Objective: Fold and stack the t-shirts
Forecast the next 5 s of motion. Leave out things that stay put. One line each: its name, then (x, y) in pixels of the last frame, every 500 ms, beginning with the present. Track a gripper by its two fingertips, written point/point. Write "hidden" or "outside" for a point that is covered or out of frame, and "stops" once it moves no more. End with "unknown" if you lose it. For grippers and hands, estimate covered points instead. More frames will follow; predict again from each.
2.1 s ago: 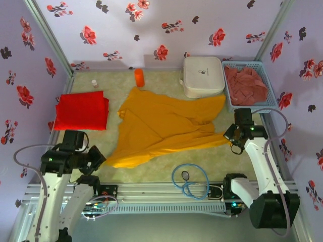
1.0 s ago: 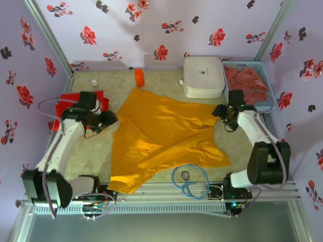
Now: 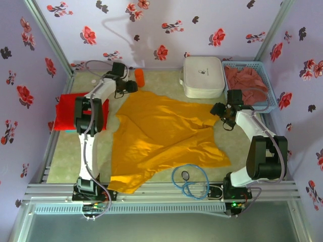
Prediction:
yellow t-shirt: (158, 137) (158, 137) (160, 140) (162, 142) stops
robot's left gripper: (128, 91)/(135, 89) (133, 93)/(136, 92) (135, 98)/(135, 98) (147, 120)/(147, 120) (136, 122)/(144, 122) (125, 133)/(131, 130) (118, 138)/(123, 134) (131, 129)/(136, 125) (152, 125)/(154, 124) (167, 139)/(174, 139) (154, 135)/(160, 134)

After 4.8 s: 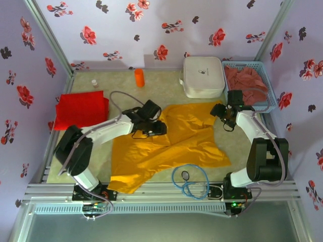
yellow t-shirt: (163, 143) (163, 143) (163, 143) (163, 143) (163, 142) (161, 138) (158, 135) (155, 130) stops
robot's left gripper: (159, 133)/(165, 132) (150, 143)/(156, 141) (151, 144)/(157, 143) (155, 143)/(158, 142) (152, 135)/(152, 135) (130, 90)/(130, 90) (131, 67)/(131, 67) (125, 59)/(125, 59) (117, 58)/(129, 67) (110, 91)/(125, 95) (106, 120)/(122, 121)
robot's right gripper: (215, 113)/(227, 121) (214, 113)/(226, 121) (214, 113)/(226, 121) (214, 113)/(226, 121) (214, 113)/(226, 121) (214, 113)/(226, 121) (214, 113)/(226, 120) (214, 113)/(226, 121) (214, 113)/(226, 121) (211, 105)/(220, 111) (212, 104)/(212, 104)

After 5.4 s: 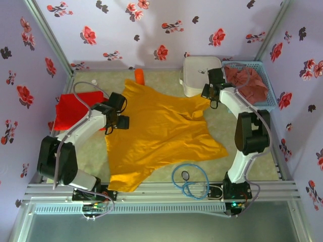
yellow t-shirt: (154, 132) (155, 130) (156, 128) (157, 127) (157, 127) (157, 127) (158, 127) (160, 128) stops
robot's left gripper: (109, 124)/(124, 124) (111, 126)/(125, 126) (113, 118)/(126, 117) (109, 121)/(123, 119) (109, 140)/(122, 138) (109, 142)/(123, 139) (110, 141)/(123, 138) (110, 142)/(123, 139) (109, 145)/(122, 142) (114, 161)/(125, 157) (119, 179)/(125, 178)
robot's right gripper: (210, 95)/(210, 95) (206, 74)/(206, 74) (207, 72)/(218, 76) (216, 101)/(228, 107) (221, 126)/(225, 130) (219, 129)/(224, 133) (223, 135)/(223, 135) (235, 136)/(235, 136) (231, 147)/(231, 147) (227, 142)/(227, 142) (227, 142)/(227, 142)

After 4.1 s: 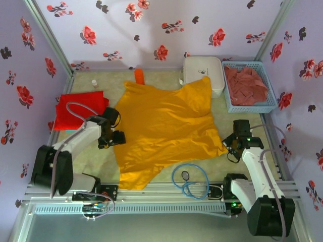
yellow t-shirt: (161, 129) (161, 129) (161, 129) (161, 128) (161, 128) (161, 128) (161, 115) (161, 106) (159, 99) (157, 91) (160, 100)
robot's left gripper: (108, 145)/(122, 142) (114, 165)/(124, 162) (120, 182)/(127, 180) (119, 187)/(130, 184) (126, 186)/(131, 185) (124, 178)/(124, 178) (117, 136)/(117, 136) (105, 96)/(106, 96) (89, 65)/(89, 65) (61, 60)/(61, 60) (56, 48)/(56, 48)
robot's right gripper: (230, 146)/(230, 147) (227, 142)/(227, 142) (227, 142)/(227, 142) (227, 142)/(227, 142) (227, 142)/(227, 142) (227, 141)/(227, 141) (231, 120)/(231, 120) (231, 99)/(231, 99) (238, 67)/(238, 67) (263, 49)/(263, 49) (270, 47)/(270, 47)

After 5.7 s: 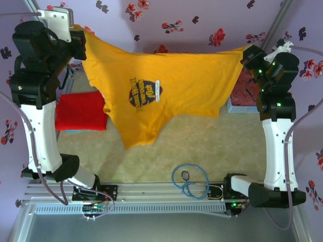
yellow t-shirt: (154, 86) (151, 78) (152, 114) (155, 128) (159, 126) (163, 124) (164, 126) (163, 130) (163, 133) stops
robot's left gripper: (79, 30)/(79, 30) (54, 38)/(54, 38) (18, 55)/(18, 55) (81, 49)/(81, 49) (108, 73)/(108, 73) (113, 72)/(113, 72) (114, 84)/(114, 84) (115, 98)/(115, 98) (116, 107)/(116, 107) (114, 117)/(116, 117) (107, 113)/(114, 111)
robot's right gripper: (249, 47)/(249, 47) (266, 54)/(266, 54) (279, 68)/(279, 68) (247, 71)/(247, 71) (228, 84)/(228, 84) (226, 86)/(226, 86) (224, 93)/(224, 93) (222, 107)/(222, 107) (221, 112)/(221, 112) (222, 115)/(222, 115) (221, 108)/(227, 112)

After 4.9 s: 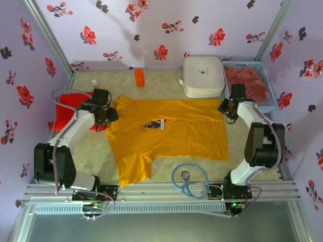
robot's left gripper: (106, 120)/(114, 117) (112, 96)/(119, 94) (117, 97)/(122, 95) (121, 96)/(123, 95) (114, 98)/(114, 98) (110, 96)/(114, 94) (110, 98)/(118, 95) (105, 133)/(116, 128) (112, 165)/(121, 161) (117, 182)/(124, 179) (122, 183)/(129, 180)
robot's right gripper: (222, 110)/(228, 114) (213, 99)/(219, 103) (208, 102)/(214, 106) (209, 104)/(214, 107) (212, 105)/(215, 107) (210, 101)/(216, 105) (207, 96)/(217, 103) (212, 117)/(224, 126) (214, 127)/(225, 136) (215, 130)/(226, 138) (217, 135)/(227, 142)

